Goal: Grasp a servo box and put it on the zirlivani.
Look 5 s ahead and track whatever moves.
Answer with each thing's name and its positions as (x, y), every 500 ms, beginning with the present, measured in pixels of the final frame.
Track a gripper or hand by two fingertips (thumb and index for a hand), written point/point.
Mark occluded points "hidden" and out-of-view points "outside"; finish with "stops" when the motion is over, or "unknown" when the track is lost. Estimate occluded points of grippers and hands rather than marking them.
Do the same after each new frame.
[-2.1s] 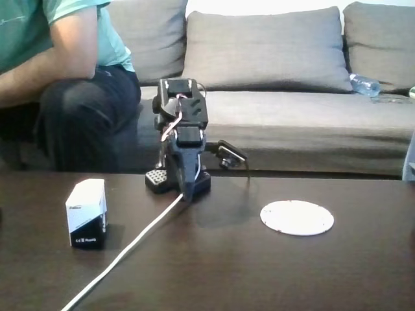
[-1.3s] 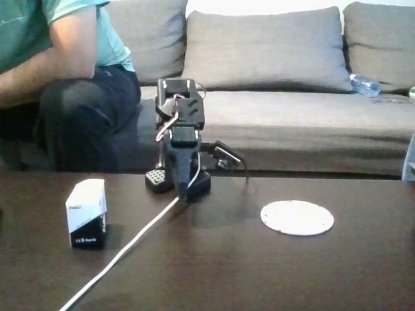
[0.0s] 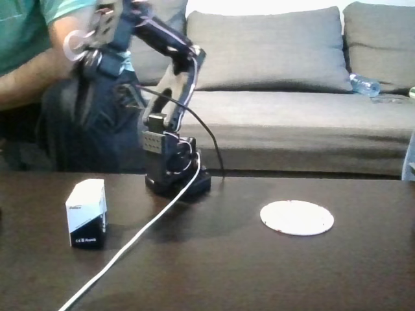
white and black servo box: (87, 214) (87, 214) (87, 214) (87, 214) (87, 214) (87, 214) (87, 214) (84, 214) (81, 213) (85, 201) (115, 174)
gripper: (75, 130)/(82, 132) (72, 144)/(105, 149) (75, 147)/(121, 150) (41, 172)/(89, 174) (48, 181)/(98, 180) (59, 188)/(107, 185) (68, 198)/(115, 194) (70, 208)/(116, 204) (71, 209)/(92, 207) (79, 197)/(97, 195) (95, 161)/(116, 161)

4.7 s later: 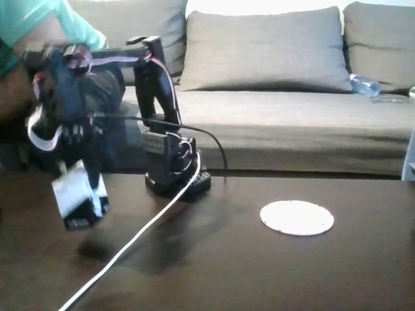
white and black servo box: (80, 196) (139, 159) (216, 162) (250, 170) (271, 178) (284, 185) (290, 191) stops
gripper: (73, 191)/(93, 190) (128, 155)/(148, 155) (210, 159)/(229, 157) (236, 168)/(253, 166) (260, 170)/(276, 167) (272, 184)/(289, 182) (277, 184)/(297, 181) (276, 183)/(308, 178) (285, 158)/(317, 152) (262, 123)/(264, 122) (187, 201)/(187, 201)

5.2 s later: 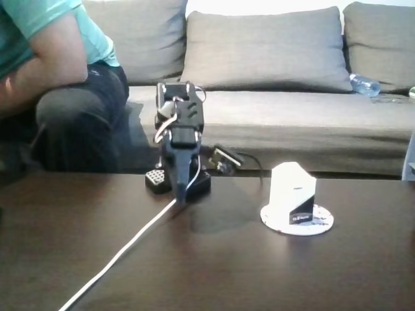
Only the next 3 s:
human hand on the right: outside outside outside (101, 63)/(110, 69) (94, 74)/(101, 80) (28, 70)/(30, 79) (34, 79)/(29, 90)
gripper: (180, 203)/(180, 203) (169, 206)/(169, 206) stops

